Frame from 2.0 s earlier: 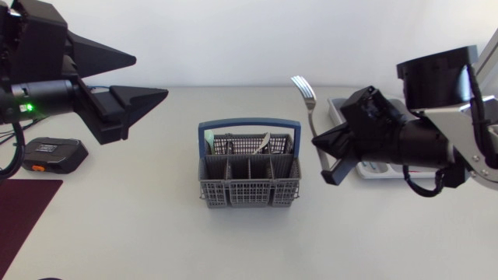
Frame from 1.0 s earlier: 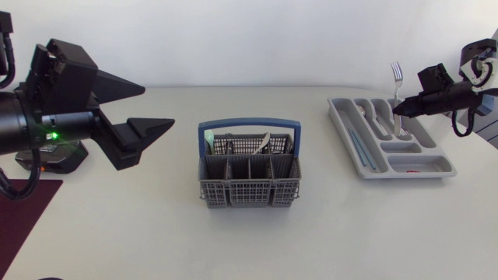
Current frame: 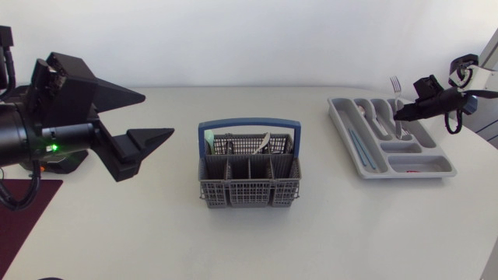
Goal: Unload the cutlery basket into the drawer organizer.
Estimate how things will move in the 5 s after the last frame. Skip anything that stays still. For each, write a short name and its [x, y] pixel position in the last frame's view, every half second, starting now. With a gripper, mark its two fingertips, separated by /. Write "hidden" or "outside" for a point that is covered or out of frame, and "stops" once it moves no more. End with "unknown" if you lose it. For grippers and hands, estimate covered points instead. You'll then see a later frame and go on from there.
silver fork: [398, 107] [394, 113] [393, 120] [395, 121] hidden hidden hidden hidden hidden hidden hidden
gray cutlery basket with blue handle: [249, 167] [249, 167] [249, 167] [249, 167] [249, 167] [249, 167] [249, 167] [245, 170] [242, 178] [245, 180] [242, 183]
light green utensil: [212, 148] [212, 148] [212, 148] [212, 148] [212, 148] [212, 148] [212, 148] [210, 149] [223, 146] [232, 146] [247, 148]
white spoon: [260, 148] [260, 148] [260, 148] [260, 148] [260, 148] [260, 148] [260, 148] [259, 150] [262, 164] [263, 169] [260, 180]
silver spoon: [286, 149] [286, 149] [286, 149] [286, 149] [286, 149] [286, 149] [286, 149] [283, 152] [278, 174] [276, 181] [261, 196]
robot's left gripper: [145, 98]/[175, 135] [145, 98]/[174, 136] [143, 98]/[173, 136] [140, 100]/[170, 139] [158, 126]/[184, 164] [186, 152]/[205, 180] [206, 180]/[208, 184] [205, 192]/[205, 192] [191, 185]/[191, 185] [193, 179]/[193, 179] [202, 166]/[203, 167]
robot's right gripper: [393, 120]/[393, 120] [389, 128]/[389, 128] [389, 129]/[396, 128] [375, 113]/[389, 107] [335, 135]/[349, 126] [316, 140]/[330, 129] [303, 129]/[306, 127] [287, 138]/[288, 137] [289, 164]/[290, 164] [299, 168]/[299, 168] [288, 186]/[288, 186]

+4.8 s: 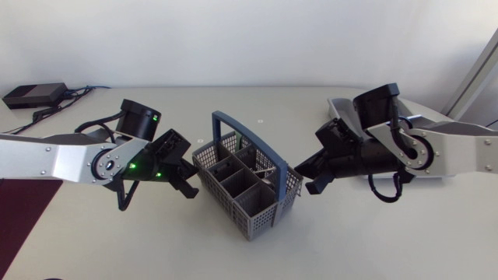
gray cutlery basket with blue handle: [247, 179] [233, 189] [231, 190] [231, 190] [231, 190] [226, 187] [234, 186] [242, 184] stops
light green utensil: [238, 145] [260, 153] [261, 155] [261, 155] [261, 153] [268, 160] [278, 178] [287, 194] stops
white spoon: [264, 171] [254, 194] [254, 194] [254, 194] [254, 194] [242, 198] [236, 198] [232, 196] stops
silver spoon: [276, 186] [238, 212] [236, 213] [236, 213] [236, 213] [218, 208] [214, 199] [212, 189] stops
robot's left gripper: [199, 172]/[199, 172] [207, 161]/[207, 161] [180, 161]/[180, 161] [179, 230]/[179, 230] [196, 232]/[196, 232] [188, 221]/[188, 221] [184, 202]/[184, 202] [196, 175]/[196, 175] [186, 163]/[186, 164] [177, 161]/[181, 167] [200, 171]/[205, 181]
robot's right gripper: [294, 173]/[294, 173] [273, 209]/[273, 208] [295, 168]/[295, 168] [281, 142]/[281, 141] [264, 143]/[265, 143] [270, 157]/[270, 157] [283, 178]/[283, 178] [296, 192]/[297, 192] [300, 185]/[301, 185] [316, 183]/[320, 180] [321, 187]/[329, 180]

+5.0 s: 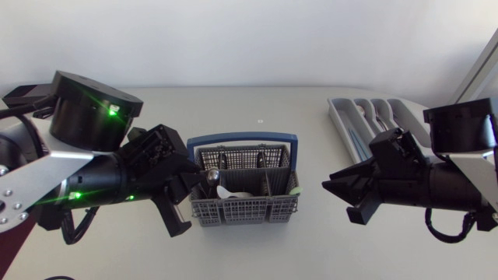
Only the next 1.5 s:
robot's right gripper: [321, 187]/[329, 180] [320, 198]/[330, 174] [304, 205]/[305, 178] [299, 194]/[298, 180]

